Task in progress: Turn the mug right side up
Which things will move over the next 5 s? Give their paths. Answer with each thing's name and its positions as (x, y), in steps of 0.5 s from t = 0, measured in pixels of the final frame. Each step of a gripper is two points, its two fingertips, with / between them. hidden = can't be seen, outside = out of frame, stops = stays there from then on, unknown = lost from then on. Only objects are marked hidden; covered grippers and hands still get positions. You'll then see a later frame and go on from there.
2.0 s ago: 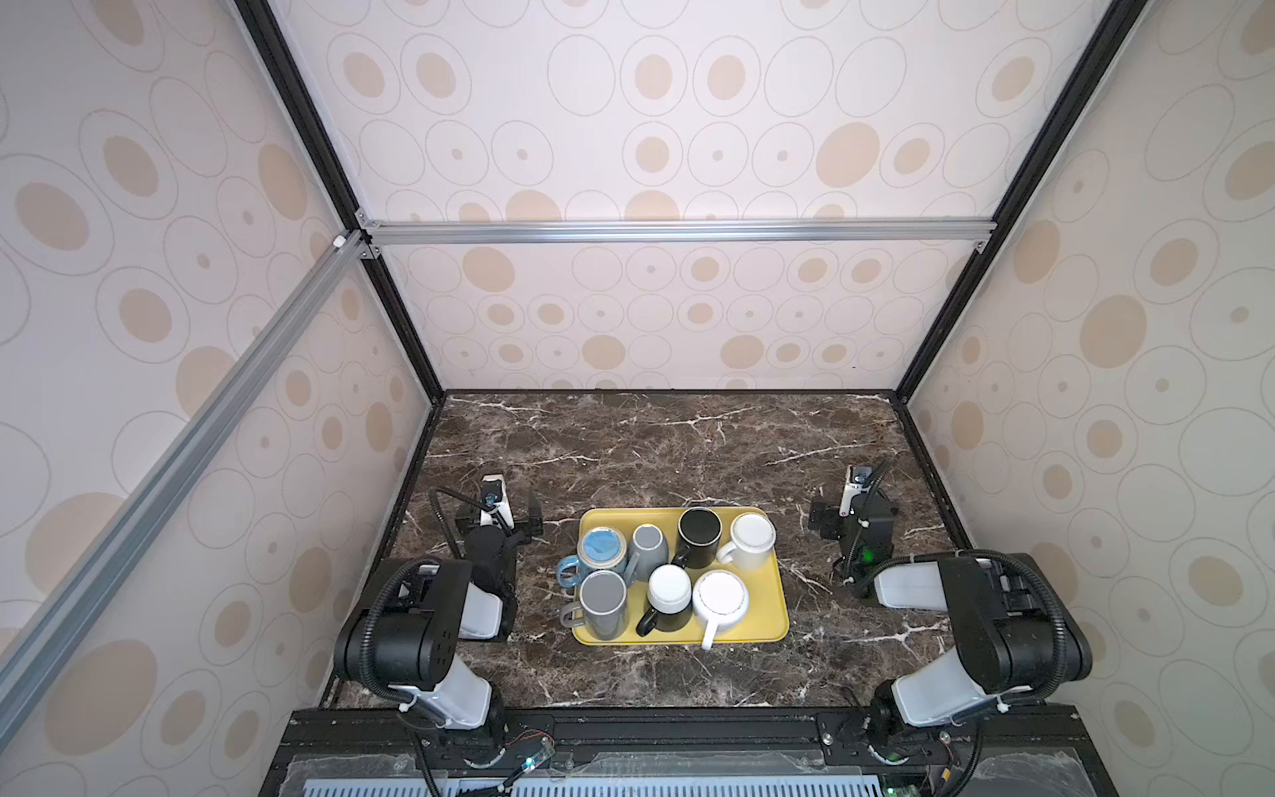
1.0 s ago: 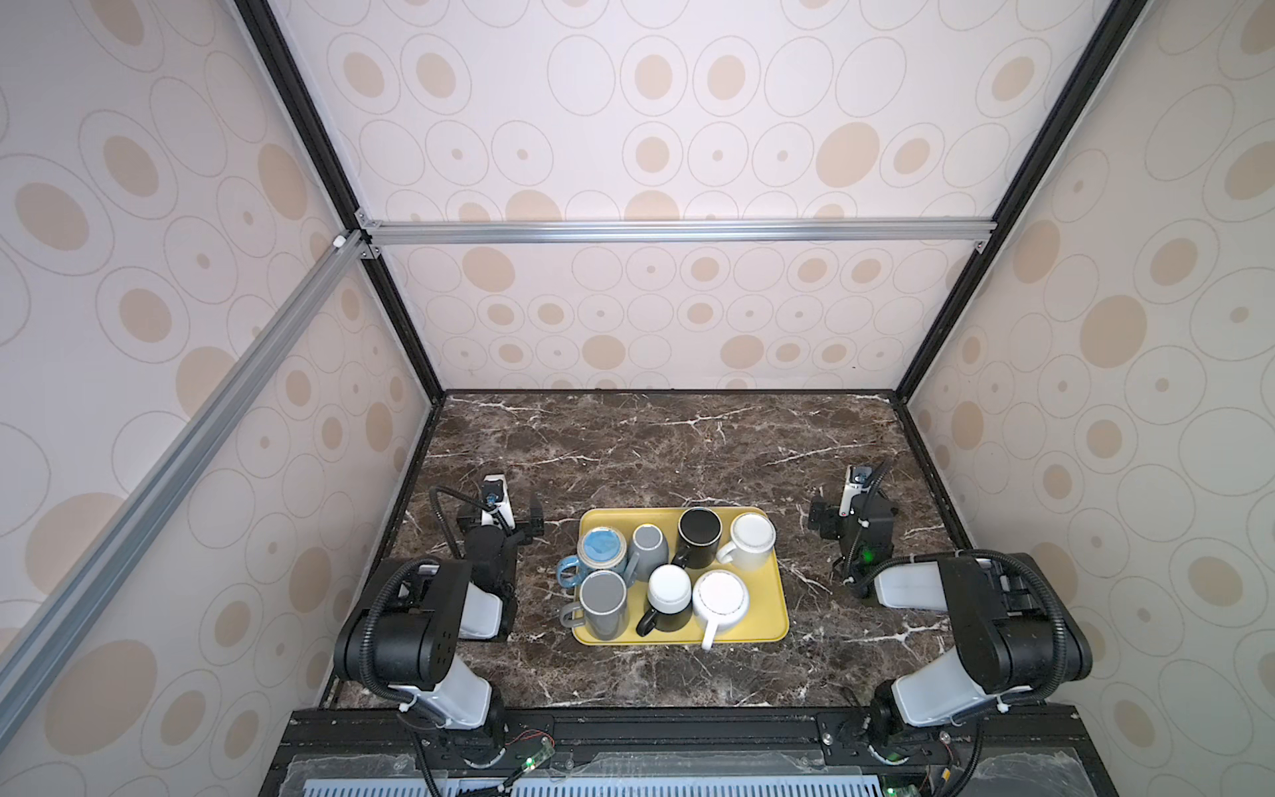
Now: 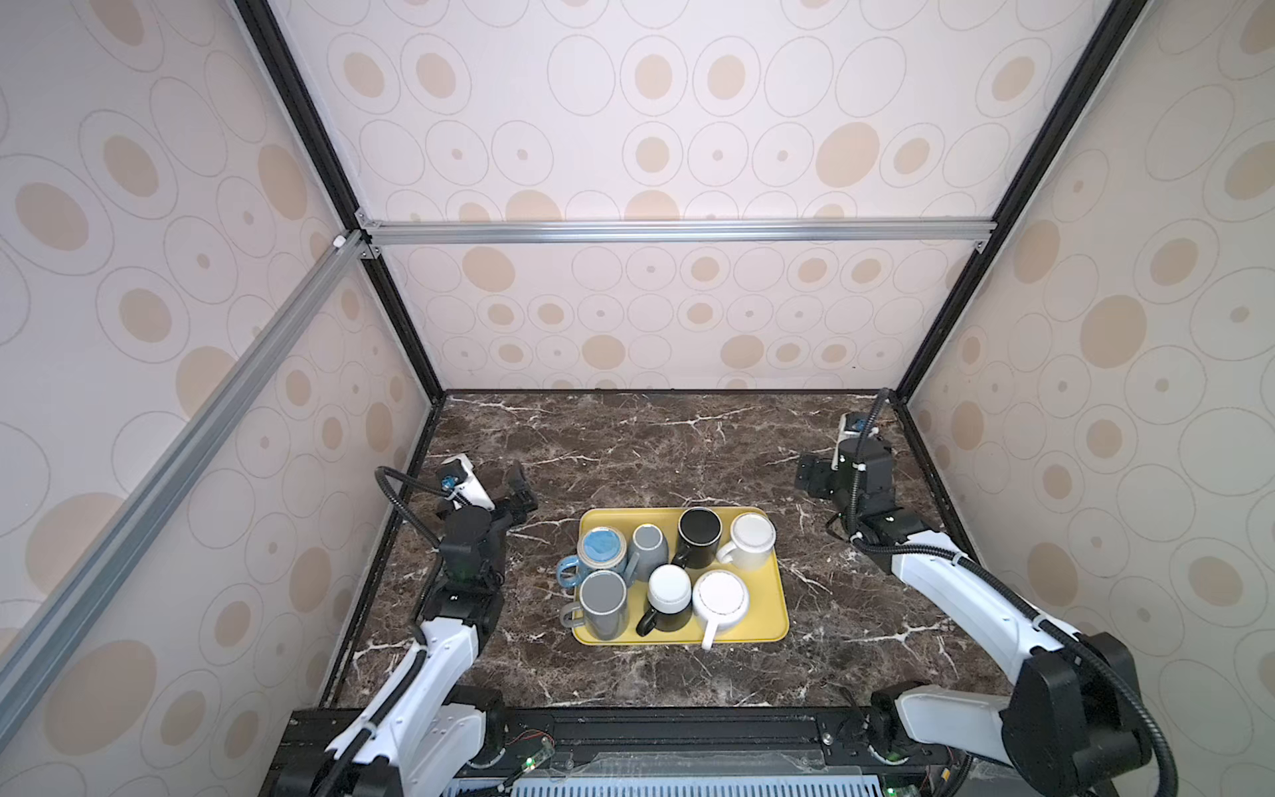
robot's left gripper: (476, 481)/(522, 464) (528, 499)/(571, 493) (524, 505)/(559, 529) (573, 566)/(587, 603) (572, 587)/(582, 618) (564, 601)/(574, 629) (571, 603)/(579, 627) (579, 603)/(585, 620) stops
robot's right gripper: (803, 456)/(853, 461) (756, 478)/(804, 471) (734, 495)/(777, 471) (729, 492)/(770, 464) (726, 493)/(768, 465) (727, 492)/(769, 464) (730, 490)/(771, 463) stops

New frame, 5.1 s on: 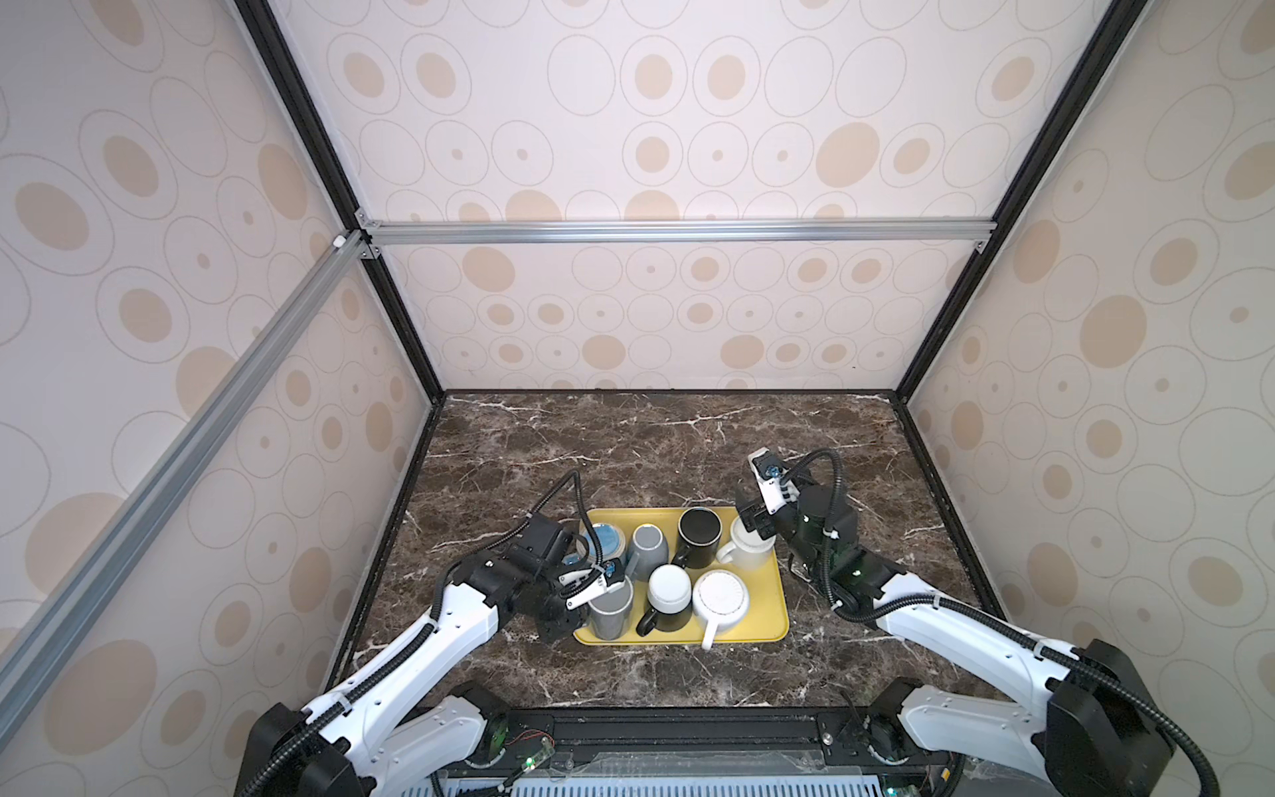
large grey mug: (608, 606) (618, 582) (632, 536) (640, 468) (665, 430) (691, 397) (689, 391) (690, 397) (686, 395) stops
robot's left gripper: (584, 611)/(586, 617) (594, 585)/(597, 591) (607, 546)/(610, 552) (620, 488)/(625, 492) (646, 430)/(651, 432) (681, 430)/(684, 432) stops
robot's right gripper: (736, 486)/(776, 464) (736, 483)/(775, 463) (733, 478)/(773, 459) (730, 460)/(770, 444) (729, 460)/(764, 446) (735, 456)/(751, 448) (739, 450)/(742, 442) (723, 441)/(725, 438) (706, 430)/(707, 428) (694, 428)/(693, 426) (687, 429)/(687, 428)

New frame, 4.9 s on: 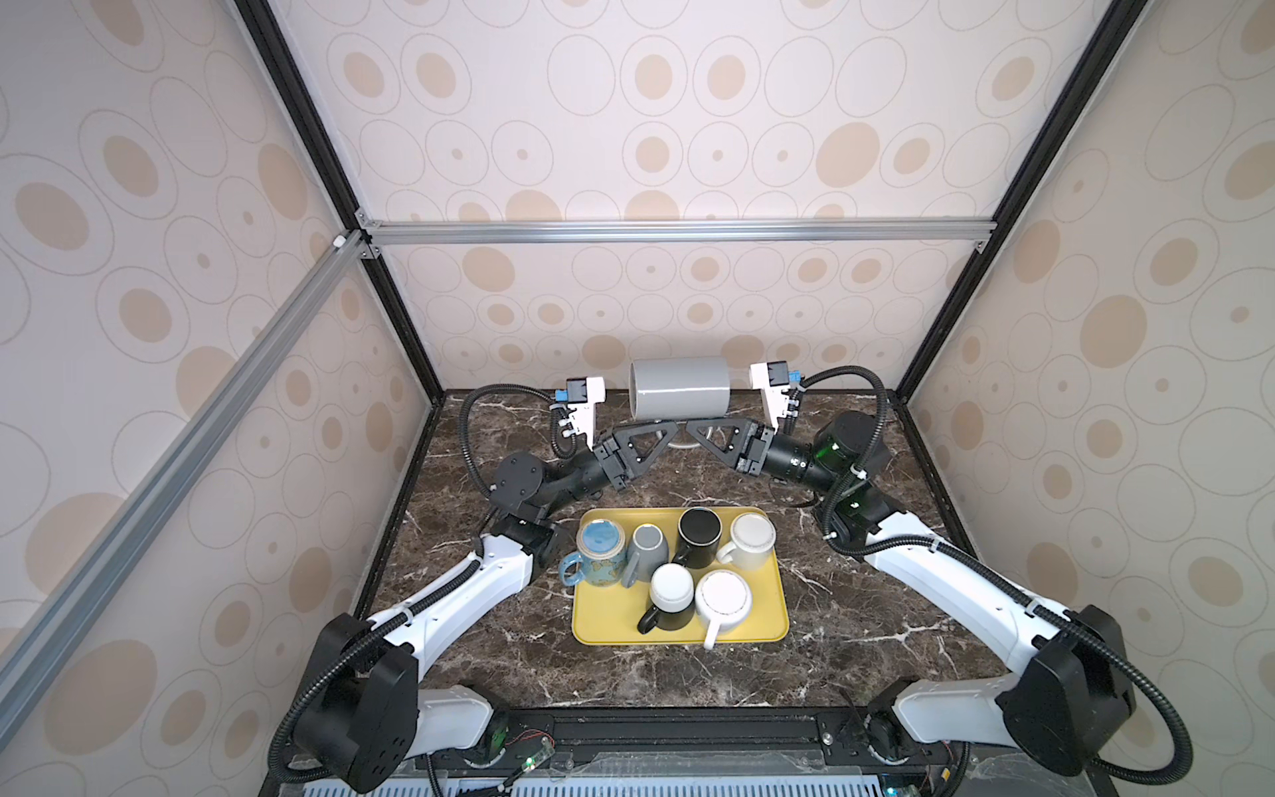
large grey mug: (679, 393) (677, 398) (705, 394) (795, 378) (826, 416) (824, 436) (821, 448) (819, 454) (819, 458) stops
robot's left gripper: (677, 430)/(677, 432) (666, 425)/(682, 431) (596, 416)/(644, 421) (583, 437)/(633, 447) (584, 449)/(634, 460) (589, 452)/(638, 465) (592, 454)/(640, 467) stops
robot's right gripper: (687, 429)/(687, 429) (686, 431)/(687, 431) (704, 426)/(706, 426) (808, 407)/(813, 408) (832, 434)/(837, 435) (823, 456)/(827, 457) (821, 461)/(826, 461) (819, 467)/(824, 467) (820, 471)/(824, 471) stops

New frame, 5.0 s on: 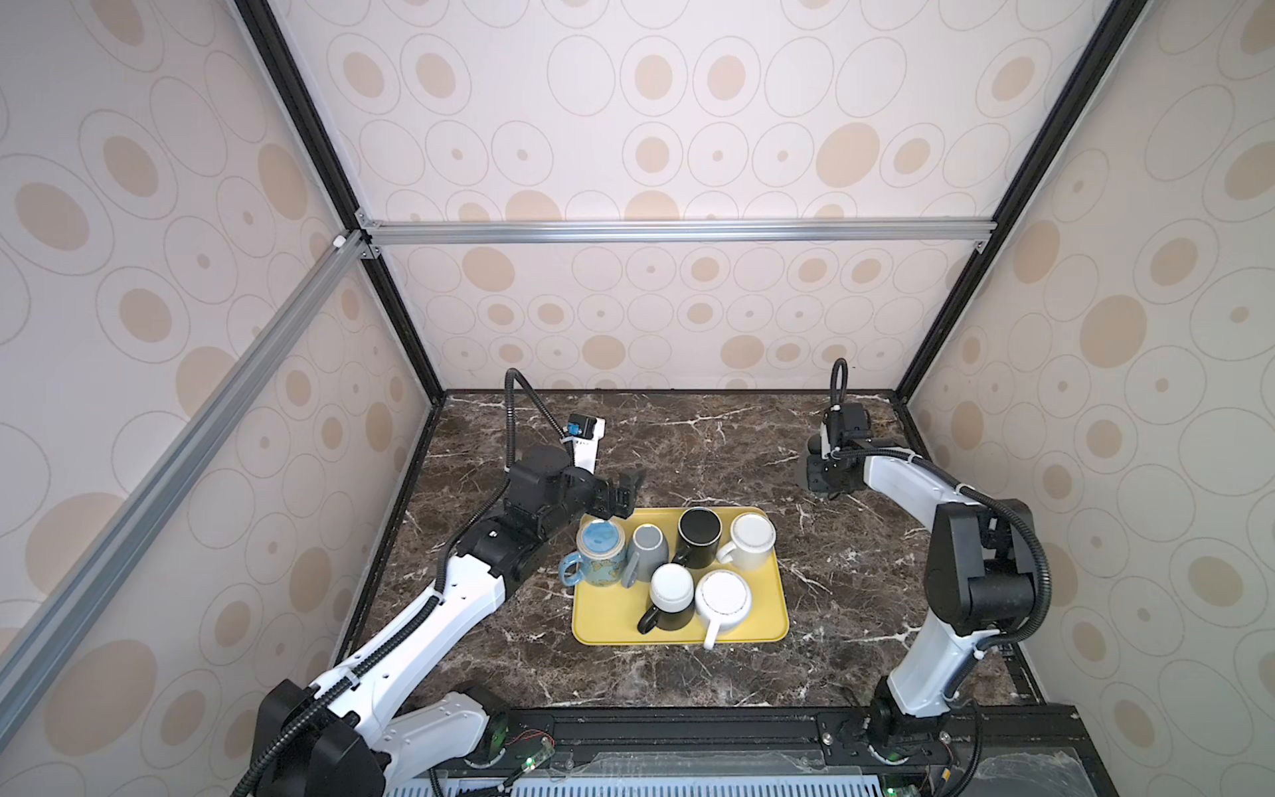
robot's left gripper: (598, 459)/(645, 473) (589, 453)/(638, 468) (547, 451)/(600, 478) (539, 531)/(565, 570) (565, 554)/(583, 599) (577, 556)/(594, 599) (575, 546)/(594, 583) (570, 546)/(589, 580) (570, 552)/(586, 579) (570, 548)/(583, 570) (571, 550)/(581, 566)
robot's right gripper: (820, 479)/(826, 479) (829, 452)/(846, 453) (824, 454)/(841, 455) (816, 454)/(832, 456) (815, 452)/(831, 454) (812, 455)/(827, 457) (810, 459)/(826, 460) stops

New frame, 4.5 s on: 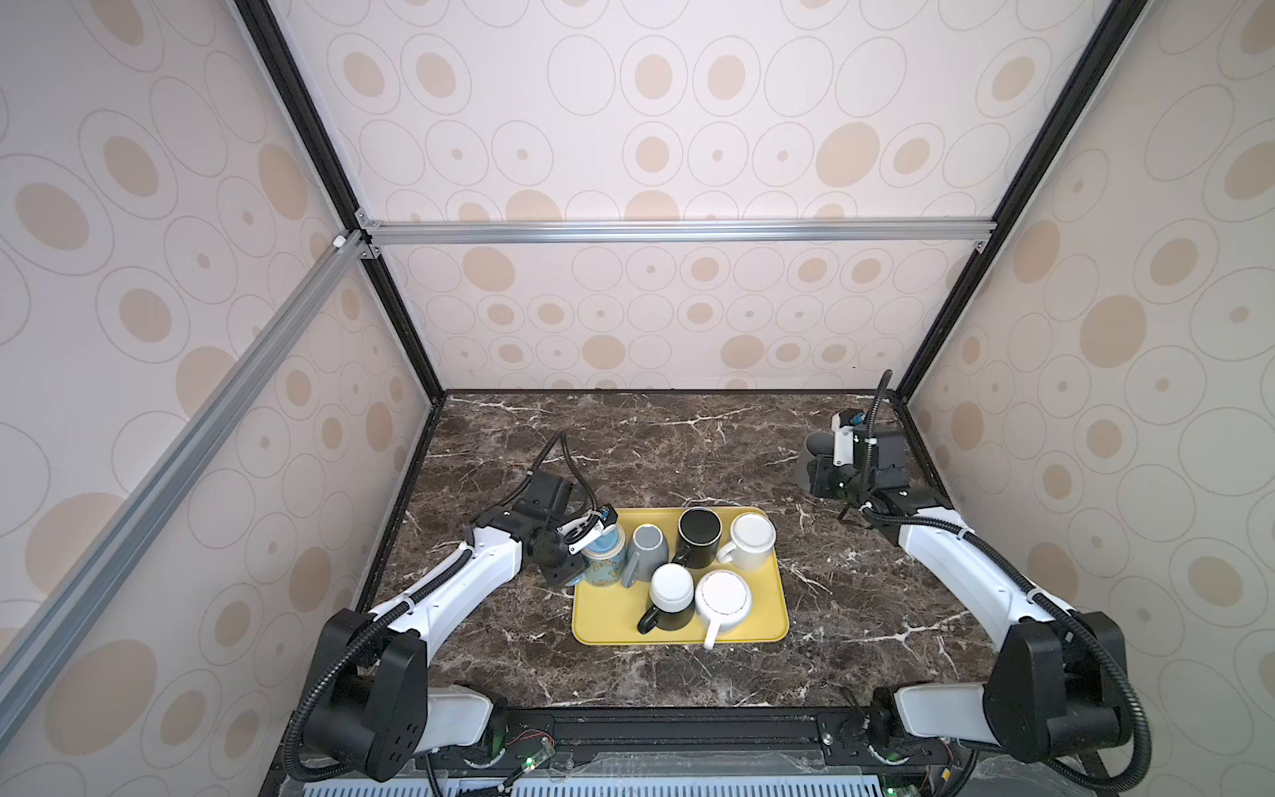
blue butterfly mug: (600, 554) (601, 553) (602, 552) (596, 550) (581, 527) (581, 454) (582, 411) (579, 403) (597, 409) (624, 411) (655, 415)
robot's left gripper: (570, 548)/(583, 570) (571, 550)/(581, 566) (573, 554)/(579, 563) (571, 558)/(576, 565) (556, 539)/(561, 546) (556, 465)/(564, 471) (574, 435)/(583, 438) (584, 448)/(589, 448) (603, 447)/(604, 447) (632, 444)/(631, 444) (665, 452)/(664, 452)
robot's right gripper: (808, 466)/(822, 467) (808, 466)/(822, 467) (808, 465)/(822, 466) (808, 464)/(821, 465) (802, 467)/(814, 468) (786, 465)/(797, 465) (767, 461)/(778, 461) (735, 460)/(741, 459) (703, 472)/(707, 469) (676, 464)/(684, 462) (669, 455)/(675, 455)

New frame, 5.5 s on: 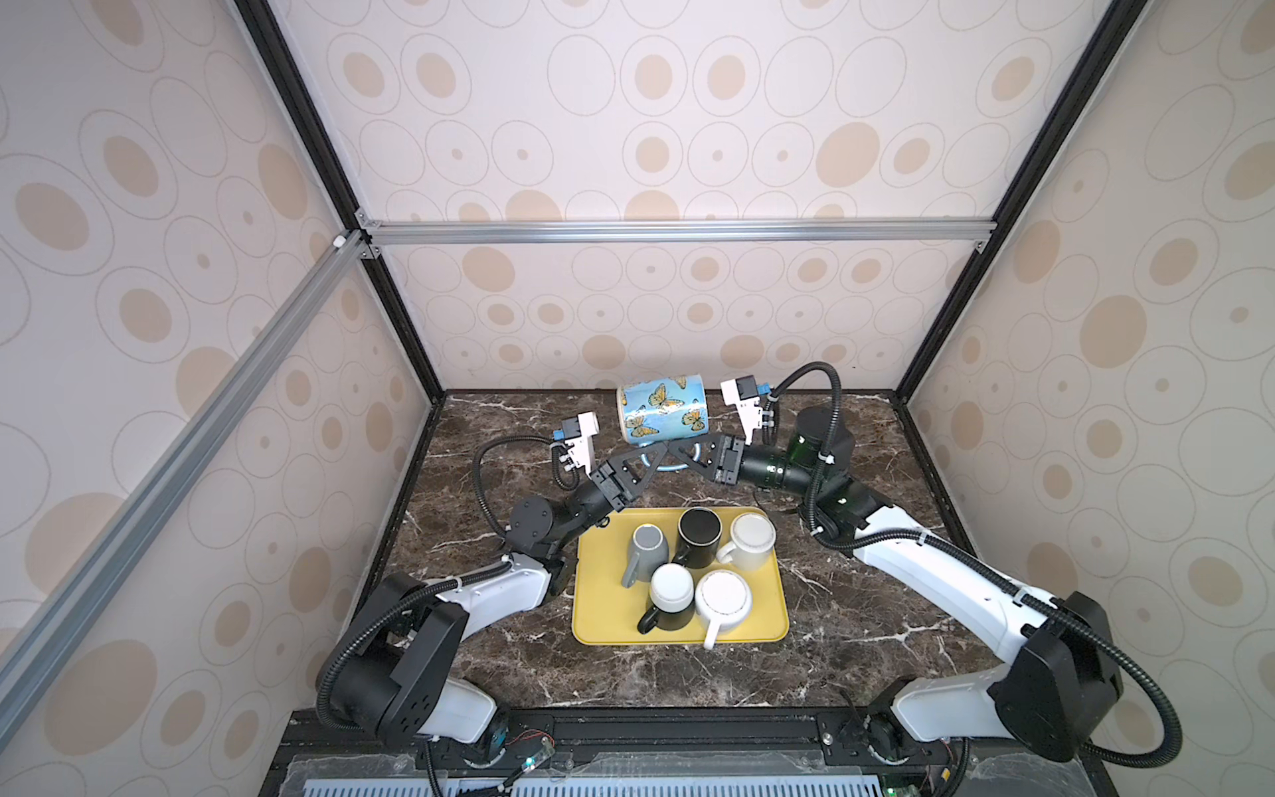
blue butterfly mug: (663, 412) (682, 418) (702, 421) (742, 404) (763, 415) (768, 429) (772, 441) (776, 453) stops
robot's left gripper: (669, 451)/(668, 451) (654, 450)/(674, 452) (597, 455)/(641, 452) (593, 466)/(639, 466) (596, 470)/(641, 471) (601, 475)/(645, 477) (602, 476)/(647, 478) (605, 476)/(649, 478) (607, 481)/(650, 483) stops
robot's right gripper: (671, 448)/(672, 447) (680, 448)/(683, 449) (707, 447)/(713, 447) (743, 431)/(752, 431) (762, 442)/(770, 441) (767, 455)/(776, 454) (773, 468)/(781, 468) (776, 475)/(783, 474) stops

